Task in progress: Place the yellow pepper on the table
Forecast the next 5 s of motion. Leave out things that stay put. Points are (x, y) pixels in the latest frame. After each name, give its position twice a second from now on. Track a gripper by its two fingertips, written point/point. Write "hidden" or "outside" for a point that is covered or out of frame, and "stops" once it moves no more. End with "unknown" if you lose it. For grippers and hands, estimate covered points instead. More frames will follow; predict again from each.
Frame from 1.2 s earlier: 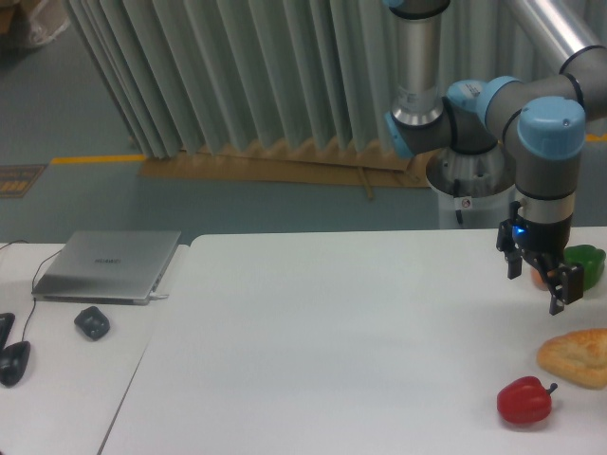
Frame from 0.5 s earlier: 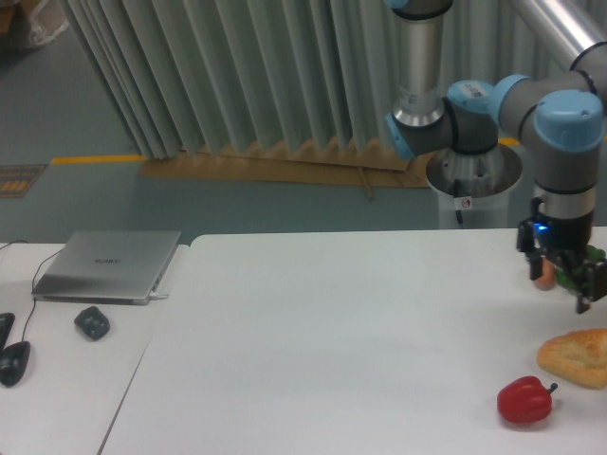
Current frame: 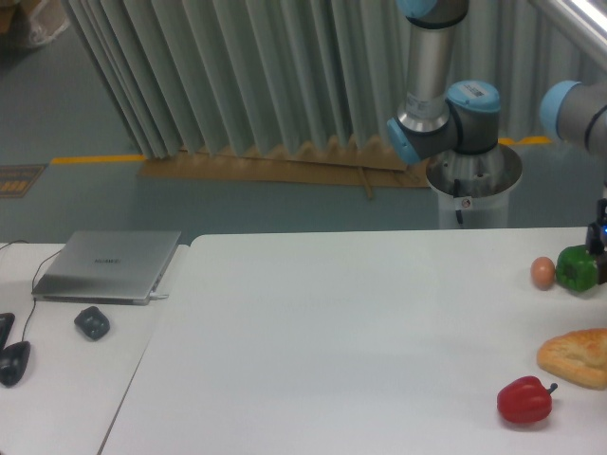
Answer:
gripper: outside/(604, 281) outside outside outside outside outside outside outside outside outside outside

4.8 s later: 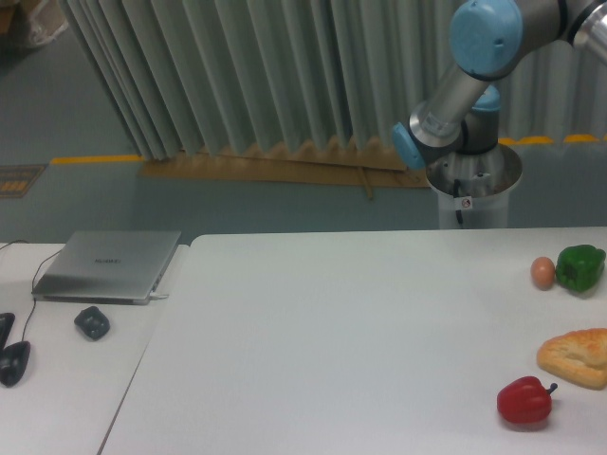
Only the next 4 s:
yellow bell pepper: hidden hidden hidden hidden (539, 349) (540, 359) (541, 369) stops
red bell pepper: (525, 401) (525, 401) (525, 401) (525, 401) (525, 401) (523, 405) (521, 413) stops
gripper: outside outside outside (558, 340)/(542, 323) (547, 353)/(530, 337) (555, 364)/(524, 333) (555, 363)/(516, 329) (509, 291)/(475, 256) (456, 270)/(428, 234)

